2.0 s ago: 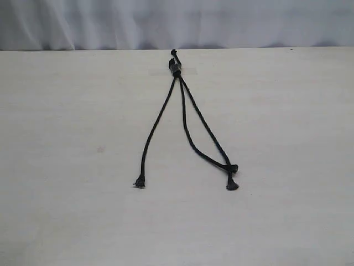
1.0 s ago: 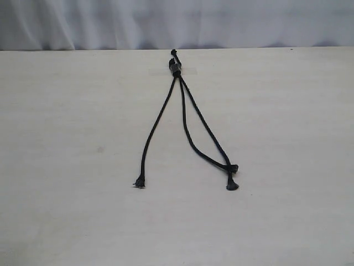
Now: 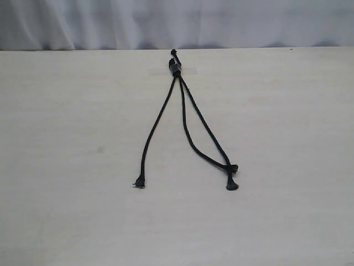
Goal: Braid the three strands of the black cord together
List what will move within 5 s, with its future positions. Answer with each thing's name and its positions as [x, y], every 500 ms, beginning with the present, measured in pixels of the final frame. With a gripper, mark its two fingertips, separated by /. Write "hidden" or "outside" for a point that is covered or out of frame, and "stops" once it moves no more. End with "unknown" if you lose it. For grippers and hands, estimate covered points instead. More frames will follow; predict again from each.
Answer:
black three-strand cord: [185, 127] [185, 127] [185, 127] [185, 127] [185, 127] [185, 127] [183, 127] [175, 125] [173, 127] [175, 126] [187, 120]
robot's left gripper: outside outside outside outside [40, 166]/[40, 166] [62, 182]/[62, 182] [62, 182]/[62, 182] [64, 160]/[64, 160] [60, 147]/[60, 147] [60, 147]/[60, 147] [58, 156]/[58, 156]
robot's right gripper: outside outside outside outside [257, 131]/[259, 130] [207, 169]/[218, 161] [205, 162]/[208, 161] [119, 146]/[121, 146] [120, 163]/[141, 154] [154, 168]/[156, 166] [226, 122]/[228, 120]

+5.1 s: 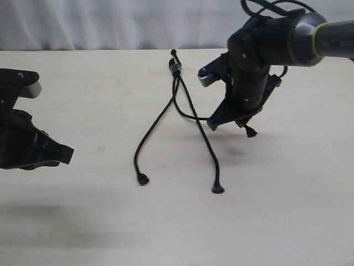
black three-strand cord: [189, 119] [203, 126] [191, 130] [191, 130] [191, 130] [191, 130] [191, 130] [191, 130] [192, 127] [192, 118] [187, 123]
robot's left gripper: [58, 160]/[58, 160] [59, 161]/[59, 161] [60, 158]/[60, 158] [73, 130]/[73, 130] [182, 149]/[182, 149] [199, 166]/[214, 175] [206, 176]/[207, 177] [204, 173]/[217, 179] [209, 175]/[213, 177] [188, 120]/[189, 120] [153, 154]/[154, 154]
robot's right gripper: [240, 125]/[242, 124] [233, 165]/[235, 164] [210, 170]/[211, 169] [230, 141]/[250, 141] [261, 138]/[282, 144] [262, 133]/[283, 138] [262, 132]/[284, 137] [262, 132]/[284, 137] [262, 131]/[284, 136] [263, 129]/[284, 134] [262, 131]/[282, 136]

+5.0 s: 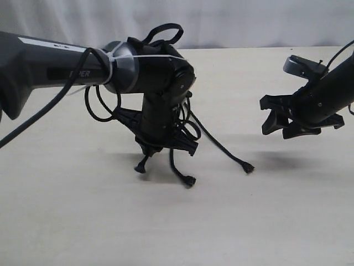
robot's left gripper: [153, 154]/[154, 154] [144, 151]/[159, 158] [109, 97]/[126, 103] [106, 114]/[125, 117] [79, 149]/[99, 152] [86, 147]/[106, 148] [87, 144]/[107, 146] [85, 143]/[105, 145] [82, 141]/[101, 144] [42, 137]/[42, 137] outside
robot's right gripper: [262, 131]/[282, 136] [256, 130]/[281, 138] [204, 163]/[232, 157] [163, 179]/[189, 166] [197, 179]/[199, 177] [240, 145]/[242, 144] [218, 184]/[219, 183] [191, 190]/[193, 189] [211, 182]/[219, 177] [246, 148]/[256, 145] [328, 131]/[331, 131]

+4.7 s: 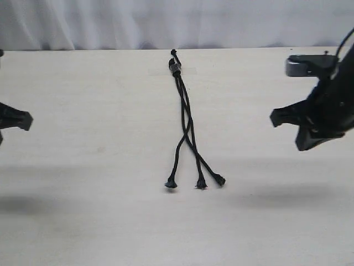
robot's right gripper: [296, 148]/[299, 148] [342, 118]/[345, 118] outside outside outside outside stops

